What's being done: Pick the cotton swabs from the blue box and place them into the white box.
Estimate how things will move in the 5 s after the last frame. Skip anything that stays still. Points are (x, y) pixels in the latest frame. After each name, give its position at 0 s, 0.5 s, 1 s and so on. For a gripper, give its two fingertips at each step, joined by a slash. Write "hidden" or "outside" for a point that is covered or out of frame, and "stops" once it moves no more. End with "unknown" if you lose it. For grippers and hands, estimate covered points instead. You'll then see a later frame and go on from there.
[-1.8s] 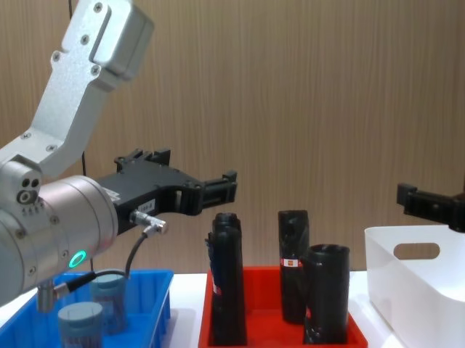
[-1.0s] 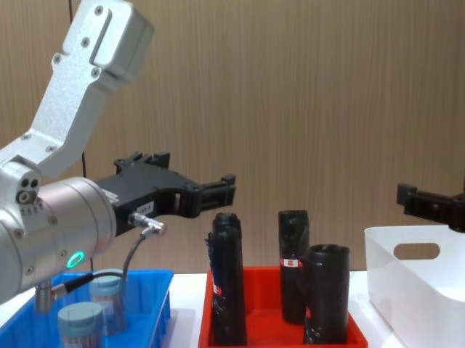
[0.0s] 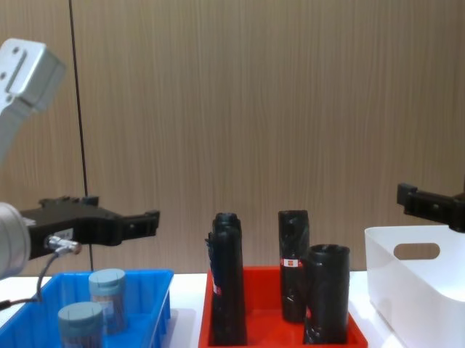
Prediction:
cotton swab jar with blue lid: (81, 337) (81, 337) (81, 337) (81, 337) (81, 337) (81, 337) (82, 337) (86, 337) (87, 320) (108, 279) (142, 254)
left gripper: (155, 218)/(94, 203) (134, 254)/(71, 244) (105, 285)/(46, 276) (87, 307)/(31, 299) (90, 314)/(34, 307) (97, 320)/(40, 312) (105, 323)/(57, 315) (105, 323)/(77, 315) (106, 305)/(77, 297) (125, 264)/(94, 253) (155, 238)/(126, 225)

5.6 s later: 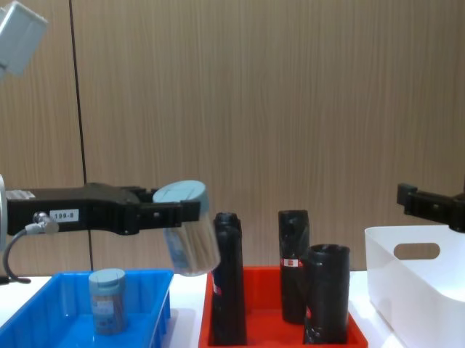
cotton swab jar with blue lid: (188, 228) (204, 230) (216, 231) (216, 233) stops
left gripper: (195, 211)/(169, 196) (205, 211)/(179, 195) (213, 211)/(187, 194) (212, 213)/(187, 196) stops
right gripper: (403, 194)/(464, 183) (403, 194)/(464, 183) (400, 195)/(462, 183) (387, 201)/(446, 187) (374, 208)/(430, 190) (348, 222)/(397, 200) (316, 243)/(361, 216) (285, 257)/(329, 227) (254, 271)/(298, 237) (227, 271)/(274, 238) (198, 270)/(250, 236)

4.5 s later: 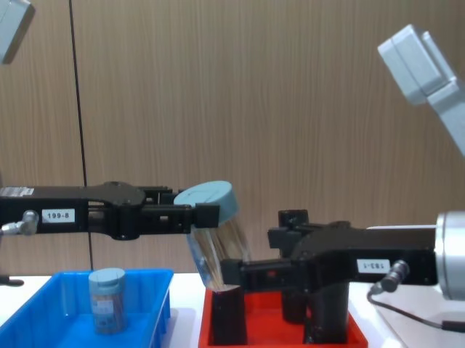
cotton swab jar with blue lid: (216, 236) (216, 236) (211, 238) (210, 238) (214, 237) (229, 231) (243, 225) (323, 197) (408, 160) (440, 180) (464, 196)
right gripper: (227, 271)/(274, 238) (198, 270)/(250, 236) (177, 273)/(234, 237) (175, 271)/(224, 240) (185, 267)/(214, 245) (200, 260)/(228, 240) (215, 254)/(241, 234) (299, 223)/(326, 207) (381, 182)/(413, 173) (419, 199)/(442, 191) (449, 214)/(464, 207)

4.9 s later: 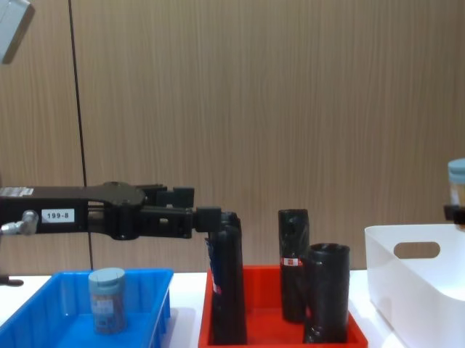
left gripper: (214, 219)/(187, 197) (214, 219)/(187, 197) (214, 219)/(187, 197) (215, 220)/(188, 198) (227, 224)/(192, 200) (238, 224)/(194, 199) (242, 217)/(192, 192) (241, 204)/(184, 180) (237, 188)/(174, 165) (233, 179)/(167, 157) (232, 178)/(165, 156)
right gripper: (448, 212)/(464, 206) (450, 219)/(464, 212) (452, 226)/(464, 218) (453, 227)/(464, 219) (439, 226)/(464, 217) (422, 222)/(464, 211) (409, 209)/(464, 196) (403, 199)/(464, 187) (403, 195)/(464, 183) (403, 194)/(464, 183) (399, 198)/(464, 186)

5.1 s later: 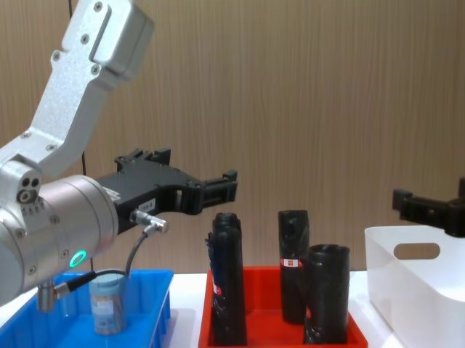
black garbage bag roll: (326, 298) (326, 298) (326, 298) (326, 298) (326, 298) (326, 298) (326, 296) (333, 268) (346, 225) (375, 211) (413, 215)
right gripper: (398, 199)/(464, 187) (362, 223)/(422, 208) (327, 247)/(381, 230) (315, 254)/(368, 236) (311, 263)/(363, 244) (309, 273)/(354, 254) (309, 274)/(340, 257) (319, 241)/(344, 227) (335, 189)/(360, 177) (364, 172)/(387, 162) (401, 179)/(423, 172)

